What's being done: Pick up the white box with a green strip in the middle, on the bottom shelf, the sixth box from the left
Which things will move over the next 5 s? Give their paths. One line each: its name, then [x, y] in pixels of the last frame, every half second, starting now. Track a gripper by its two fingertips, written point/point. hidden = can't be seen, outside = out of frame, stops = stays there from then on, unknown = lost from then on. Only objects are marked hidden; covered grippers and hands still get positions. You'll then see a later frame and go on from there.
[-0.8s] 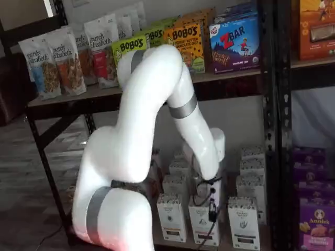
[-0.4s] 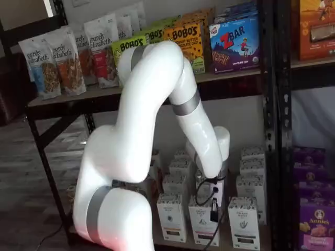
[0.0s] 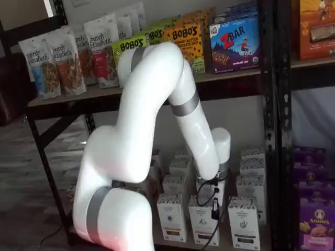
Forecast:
gripper: [215, 214]/[217, 194] [222, 209]/[224, 188] [229, 208]/[230, 188] [233, 208]/[233, 189] [234, 210]/[234, 192] [236, 212]/[236, 194] [236, 214]/[236, 197] [236, 213]/[236, 198] [235, 211]/[235, 197] [234, 210]/[234, 198] [232, 212]/[233, 202]

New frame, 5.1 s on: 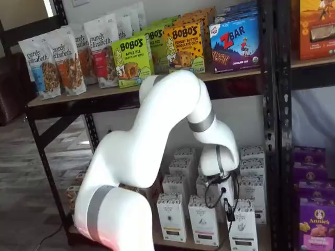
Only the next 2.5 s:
white box with green strip: [242, 226] [237, 230] [229, 231] [218, 226] [205, 219] [199, 212]
gripper: [232, 213]/[232, 203] [226, 217]/[227, 206] [217, 220]/[218, 208] [205, 215]/[206, 203] [193, 206]/[195, 194] [186, 198]/[188, 186]

